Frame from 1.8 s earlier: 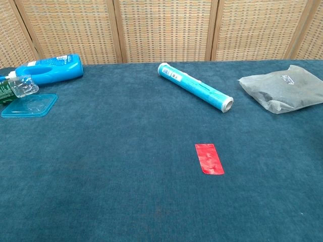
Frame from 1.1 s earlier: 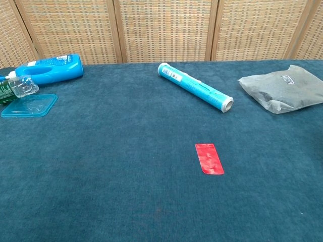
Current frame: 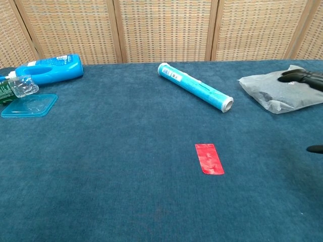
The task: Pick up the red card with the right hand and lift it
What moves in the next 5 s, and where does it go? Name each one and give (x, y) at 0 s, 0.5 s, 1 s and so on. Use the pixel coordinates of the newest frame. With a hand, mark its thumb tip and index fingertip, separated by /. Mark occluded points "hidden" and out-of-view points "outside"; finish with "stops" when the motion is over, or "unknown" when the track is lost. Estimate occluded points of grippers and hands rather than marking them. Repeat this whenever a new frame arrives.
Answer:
silver and black robot hand: (307, 149)/(279, 80) (277, 161)/(249, 94) (252, 169)/(227, 104) (238, 172)/(216, 109) (227, 175)/(206, 112) (219, 176)/(200, 115) (213, 177)/(195, 118) (209, 175)/(193, 118) (207, 164)/(194, 112) (208, 152)/(196, 100) (206, 172)/(191, 115)

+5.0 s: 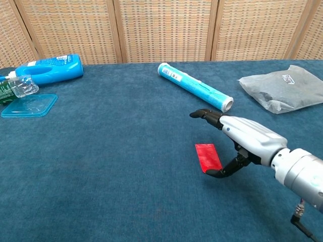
red card: (209, 159) (209, 159) (209, 157) (209, 156) (209, 157) (208, 156) (208, 155) (208, 154) (208, 153) (206, 151) (204, 146)
silver and black robot hand: (206, 172)/(191, 115) (208, 175)/(194, 120) (208, 170)/(195, 122) (208, 169)/(200, 141) (208, 170)/(206, 155) (209, 168)/(209, 157) (210, 165)/(210, 159) (210, 164)/(211, 159) (210, 160)/(210, 155) (207, 153)/(207, 149) (203, 144)/(203, 140)

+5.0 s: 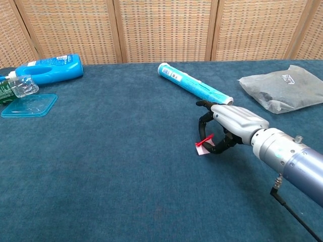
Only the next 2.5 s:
red card: (204, 146) (202, 139) (198, 129) (203, 114) (222, 112) (250, 119)
silver and black robot hand: (203, 144)/(203, 140) (197, 134)/(197, 130) (194, 118)/(194, 114) (204, 101)/(205, 97) (227, 96)/(228, 91) (257, 100)/(258, 94)

